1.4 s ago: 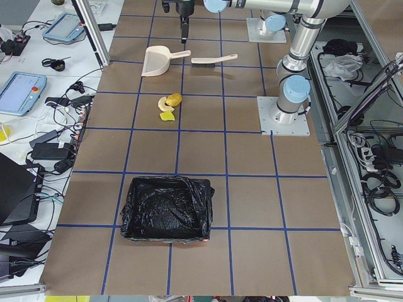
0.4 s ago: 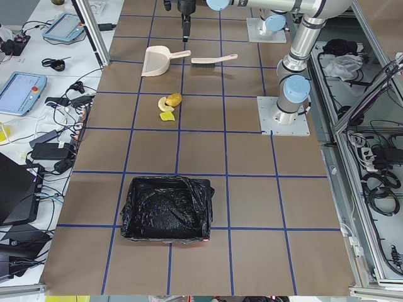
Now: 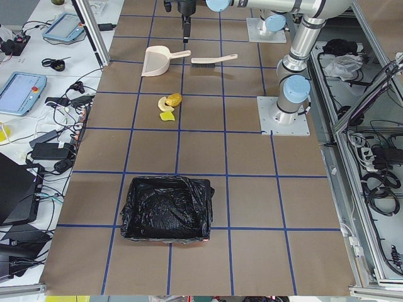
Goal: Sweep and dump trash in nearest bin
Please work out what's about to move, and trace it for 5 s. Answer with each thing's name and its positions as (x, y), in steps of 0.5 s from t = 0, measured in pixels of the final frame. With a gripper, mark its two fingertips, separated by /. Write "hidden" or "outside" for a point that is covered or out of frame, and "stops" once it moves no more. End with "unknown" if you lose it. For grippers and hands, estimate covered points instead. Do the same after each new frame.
robot's left gripper: (185, 43)/(184, 31) (185, 43)/(184, 31) (185, 45)/(183, 32) (175, 50)/(173, 38) (169, 49)/(169, 38) (169, 52)/(170, 41) (175, 59)/(177, 49) (177, 61)/(178, 52) (181, 60)/(182, 52) (183, 59)/(183, 55) (174, 60)/(175, 57)
robot's right gripper: outside outside outside (211, 5)/outside (225, 33)/(223, 24) (236, 56)/(233, 47) (237, 64)/(235, 56) (235, 65)/(233, 57) stops

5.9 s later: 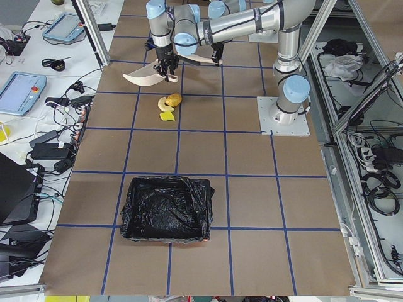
beige dustpan: (148, 75) (153, 91) (158, 106) (162, 121) (164, 128) (165, 134) (166, 138) stops
beige hand brush with black bristles: (196, 60) (193, 69) (190, 78) (187, 87) (185, 90) (183, 92) (181, 95) (178, 104) (175, 107) (173, 110) (168, 106)
orange-yellow potato-like lump: (174, 99) (174, 99) (174, 99) (174, 99) hidden hidden hidden hidden hidden (178, 133) (175, 134)
robot's left gripper: (168, 81)/(172, 78) (168, 100)/(174, 97) (166, 127)/(173, 125) (160, 142)/(168, 142) (157, 158)/(164, 157) (163, 160)/(170, 159) stops
robot's right gripper: (217, 66)/(219, 63) (210, 74)/(212, 71) (207, 84)/(209, 81) (206, 96)/(208, 93) (206, 101)/(208, 97) (206, 101)/(208, 98) (206, 102)/(207, 99) (204, 106)/(204, 102) (209, 111)/(206, 108) (213, 111)/(211, 108) (214, 102)/(213, 99)

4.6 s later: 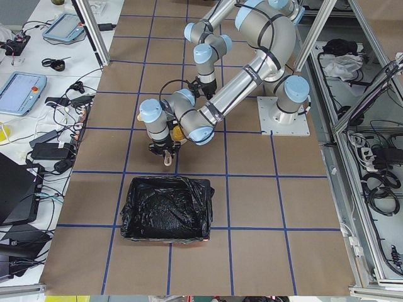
beige dustpan: (167, 137) (164, 138) (161, 139) (158, 141) (156, 139) (156, 137) (156, 137) (155, 137) (154, 133) (151, 137) (149, 142)
beige hand brush with black bristles: (173, 111) (167, 106) (161, 101) (156, 96) (160, 103) (164, 109) (167, 102) (170, 94) (178, 74) (192, 65) (205, 57)
orange-yellow potato-like lump: (178, 133) (174, 135) (171, 136) (167, 138) (166, 137) (164, 135) (164, 135) (164, 135) (165, 132) (164, 133) (163, 135)
robot's left gripper: (166, 158)/(173, 157) (166, 158)/(172, 158) (161, 160)/(168, 160) (153, 164)/(160, 164) (151, 161)/(158, 160) (151, 160)/(158, 159) (151, 160)/(158, 159) (151, 160)/(158, 159) (151, 156)/(158, 156) (149, 160)/(157, 159) (150, 170)/(159, 168)
robot's right gripper: (213, 110)/(211, 107) (213, 101)/(212, 98) (194, 93)/(194, 89) (181, 99)/(181, 96) (183, 106)/(183, 102) (190, 110)/(188, 108) (193, 107)/(191, 105) (193, 89)/(192, 86) (204, 71)/(204, 68) (219, 63)/(219, 60) (229, 59)/(230, 56)

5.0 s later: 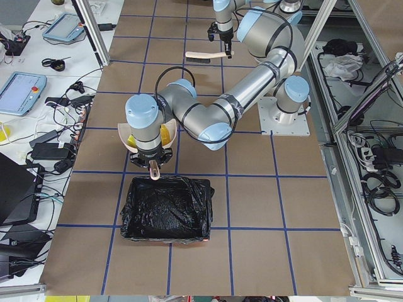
beige dustpan: (149, 141) (150, 160) (151, 180) (152, 199) (147, 217) (145, 223) (144, 227) (141, 229) (130, 212) (115, 181) (100, 151)
beige hand brush with black bristles: (205, 57) (207, 57) (209, 58) (211, 59) stops
yellow sponge piece: (135, 140) (137, 160) (140, 179) (142, 199) (143, 211) hidden hidden hidden (153, 200) stops
orange-yellow potato-like lump: (163, 135) hidden hidden hidden hidden hidden hidden (169, 198) stops
pale curved peel piece: hidden hidden hidden (152, 194) hidden hidden hidden (178, 215) (180, 224) stops
robot's left gripper: (150, 169)/(159, 167) (154, 190)/(164, 188) (160, 206)/(170, 203) (162, 233)/(172, 230) (152, 253)/(163, 251) (144, 266)/(156, 265) (137, 259)/(149, 260) (127, 250)/(139, 253) (119, 231)/(131, 234) (112, 208)/(124, 209) (113, 176)/(123, 175)
robot's right gripper: (229, 59)/(230, 56) (232, 61)/(232, 58) (233, 61)/(233, 58) (234, 62)/(234, 59) (234, 62)/(234, 59) (234, 62)/(234, 59) (233, 62)/(233, 54) (227, 51)/(226, 42) (216, 25)/(214, 16) (211, 12)/(209, 3) outside

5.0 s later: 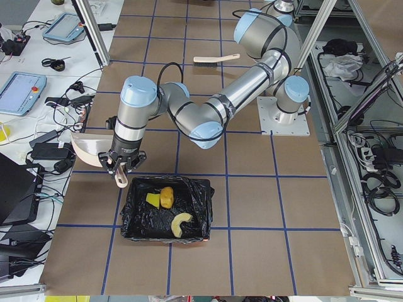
beige dustpan: (101, 153) (89, 120) (86, 94) (99, 77) (116, 61) (132, 51) (145, 53) (156, 55) (155, 57) (154, 60) (154, 60)
robot's left gripper: (113, 178)/(123, 177) (110, 141)/(118, 140) (113, 112)/(120, 109) (123, 88)/(127, 85) (140, 65)/(143, 61) (161, 54)/(162, 50) (173, 54)/(174, 50) (178, 54)/(178, 50) (177, 57)/(178, 53) (176, 59)/(176, 54) (174, 59)/(175, 48)

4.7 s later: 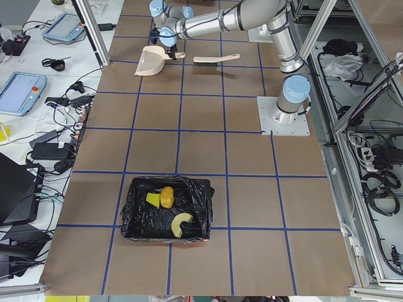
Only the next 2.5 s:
robot's left gripper: (175, 60)/(176, 52) (172, 57)/(174, 46) (163, 59)/(163, 48) (172, 52)/(171, 41) (192, 36)/(191, 24) (194, 40)/(195, 28)

